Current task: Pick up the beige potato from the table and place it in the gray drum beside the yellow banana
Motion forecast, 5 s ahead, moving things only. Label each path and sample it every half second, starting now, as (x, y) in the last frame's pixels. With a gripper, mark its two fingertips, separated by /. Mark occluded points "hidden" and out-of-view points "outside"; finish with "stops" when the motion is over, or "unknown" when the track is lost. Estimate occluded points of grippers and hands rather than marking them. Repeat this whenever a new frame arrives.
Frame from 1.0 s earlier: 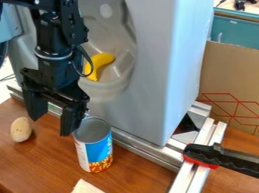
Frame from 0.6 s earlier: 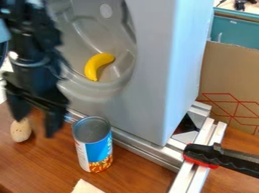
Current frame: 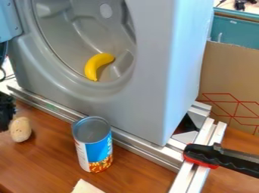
beige potato: (21, 129) (21, 129) (21, 129) (22, 130) (19, 129) (18, 133) (21, 115) (38, 81) (56, 55) (71, 59) (72, 56)
black robot gripper: (0, 123)/(0, 132) (0, 126)/(10, 126) (2, 130)/(25, 124) (9, 135)/(37, 126) (5, 141)/(34, 133) (10, 145)/(30, 139) (13, 127)/(33, 123) (29, 93)/(49, 91) (48, 64)/(66, 66) (62, 67)/(79, 68) (58, 65)/(80, 66)

